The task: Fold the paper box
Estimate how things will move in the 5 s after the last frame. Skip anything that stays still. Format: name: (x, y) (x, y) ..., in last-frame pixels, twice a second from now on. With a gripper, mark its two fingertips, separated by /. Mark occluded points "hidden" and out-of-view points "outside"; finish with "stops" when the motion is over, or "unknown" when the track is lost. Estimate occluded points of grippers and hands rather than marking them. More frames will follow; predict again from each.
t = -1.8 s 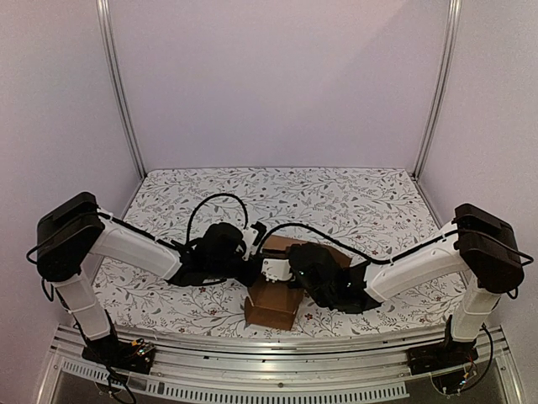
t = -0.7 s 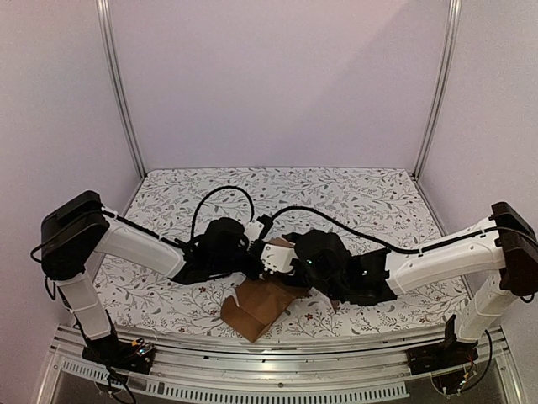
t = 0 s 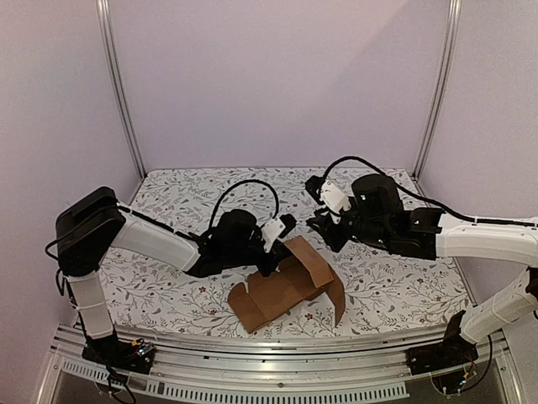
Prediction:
brown cardboard box: (289, 283) (291, 285) (293, 286) (294, 287) (295, 287) (295, 287) (294, 286) (294, 280) (292, 271) (290, 273) (291, 279)
robot's left gripper: (291, 252)/(292, 253) (296, 256)/(297, 257) (299, 257)/(299, 257) (298, 258)/(299, 259) (294, 262)/(296, 266) (293, 264)/(296, 267) (294, 264)/(294, 265) (290, 255)/(290, 255) (278, 251)/(278, 251) (278, 257)/(279, 258) (282, 261)/(282, 261)
robot's right gripper: (307, 223)/(314, 215) (301, 230)/(301, 230) (296, 241)/(296, 241) (295, 243)/(295, 243) (294, 243)/(294, 243) (292, 246)/(292, 246) (292, 246)/(292, 246) (297, 239)/(306, 235) (313, 232)/(328, 224) (311, 231)/(331, 221) (295, 240)/(314, 233)

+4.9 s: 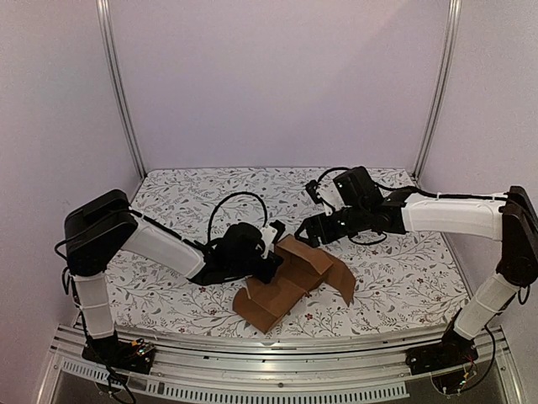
robot's left gripper: (281, 260)/(281, 261) (284, 260)/(286, 261) (281, 257)/(288, 262) (283, 254)/(290, 258) (284, 253)/(290, 257) (289, 254)/(292, 256) (290, 255)/(291, 256) (290, 247)/(290, 247) (294, 255)/(294, 255) (294, 253)/(294, 253) (292, 250)/(292, 250)
robot's right gripper: (296, 236)/(317, 229) (292, 247)/(309, 244) (292, 249)/(308, 246) (291, 250)/(308, 248) (292, 252)/(308, 250) (293, 251)/(307, 250) (293, 247)/(308, 247) (325, 207)/(337, 207) (323, 227)/(323, 227) (308, 240)/(308, 240) (303, 240)/(303, 240)

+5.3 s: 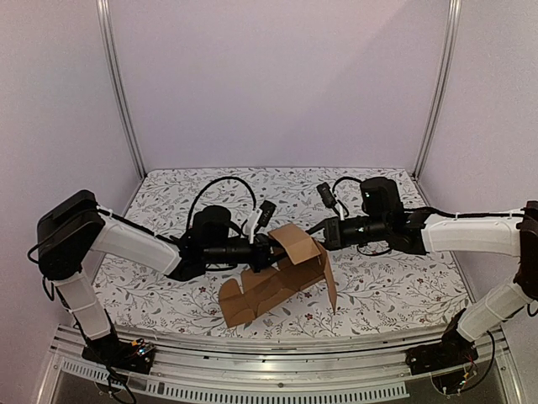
brown cardboard box: (282, 274) (278, 267) (275, 264) (272, 263) (268, 262) (274, 261) (277, 261) (280, 263) (282, 264) stops
robot's left gripper: (290, 248)/(290, 248) (286, 241)/(286, 241) (285, 238)/(285, 238) (285, 239)/(286, 239) (286, 242)/(287, 243) (280, 237)/(281, 237) (257, 231)/(258, 231) (258, 236)/(258, 237) (257, 250)/(258, 250) (257, 258)/(257, 258) (260, 258)/(260, 258)
robot's right gripper: (301, 240)/(301, 240) (300, 242)/(300, 242) (300, 241)/(300, 241) (297, 241)/(297, 241) (295, 246)/(295, 246) (302, 246)/(303, 246) (327, 237)/(335, 232) (324, 229)/(336, 223) (320, 224)/(320, 224) (311, 230)/(311, 230) (299, 237)/(299, 237)

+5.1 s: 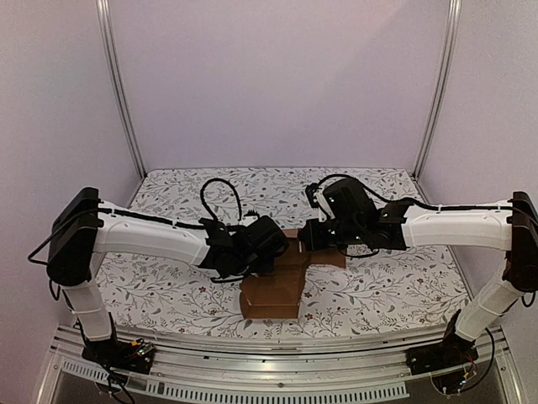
brown cardboard box: (282, 268) (282, 263) (281, 249) (279, 240) (283, 228) (283, 224) (283, 223) (284, 227) (277, 220) (268, 219) (259, 243)
robot's left gripper: (259, 258)/(260, 258) (262, 256)/(263, 255) (273, 237)/(274, 237) (264, 236)/(264, 236) (271, 231)/(272, 231) (279, 229)/(279, 229) (283, 227)/(283, 226) (281, 224)/(281, 224) (268, 211)/(268, 211) (261, 205)/(261, 205) (254, 220)/(255, 220)
robot's right gripper: (298, 236)/(298, 236) (295, 229)/(295, 229) (301, 211)/(301, 211) (335, 223)/(335, 223) (320, 223)/(320, 223) (308, 209)/(308, 209) (304, 212)/(304, 212) (307, 221)/(309, 219) (324, 231)/(332, 217) (342, 229)/(350, 213) (337, 218)/(345, 202)

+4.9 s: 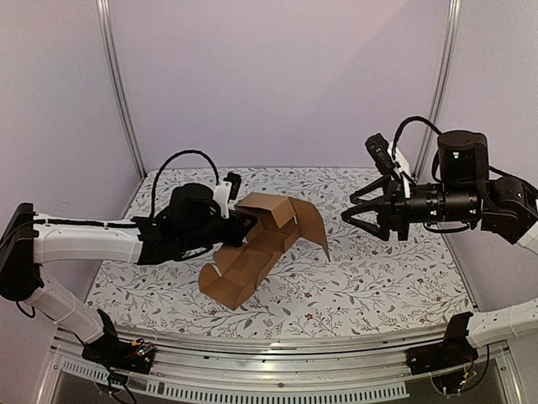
brown cardboard box: (260, 243) (257, 244) (254, 245) (251, 242) (250, 242) (248, 242) (246, 241) (245, 242) (245, 244) (247, 247) (252, 248)
robot's left gripper: (254, 220)/(254, 220) (256, 218)/(256, 218) (256, 219)/(257, 219) (253, 218)/(254, 218) (251, 216)/(252, 216) (249, 217)/(250, 218) (249, 218)/(249, 218) (245, 220)/(245, 220) (241, 225)/(242, 225) stops
robot's right gripper: (342, 217)/(350, 200) (315, 227)/(322, 213) (299, 232)/(307, 221) (289, 232)/(299, 221) (284, 233)/(295, 221) (277, 234)/(290, 220) (275, 225)/(291, 213) (268, 231)/(284, 219) (262, 228)/(281, 218) (266, 224)/(282, 216) (271, 222)/(280, 217)

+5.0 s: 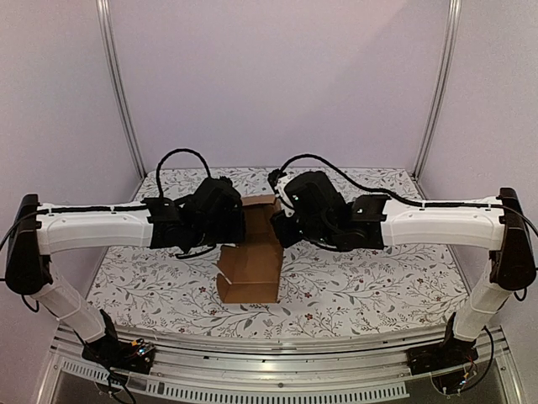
brown cardboard box: (252, 247) (260, 252) (269, 256) (276, 260) (283, 263) (290, 267) (291, 272) (289, 282) stops
robot's left gripper: (240, 227)/(241, 227) (241, 234)/(241, 234) (240, 238)/(251, 236) (234, 233)/(258, 229) (220, 220)/(242, 219) (238, 220)/(253, 220) (249, 225)/(262, 225) (250, 243)/(264, 244) (257, 242)/(272, 243) (264, 245)/(278, 247) (264, 245)/(277, 247)
robot's right gripper: (271, 222)/(280, 217) (271, 218)/(280, 214) (276, 217)/(277, 217) (284, 215)/(284, 215) (280, 224)/(280, 223) (273, 232)/(274, 231) (275, 236)/(276, 235) (274, 251)/(274, 251) stops

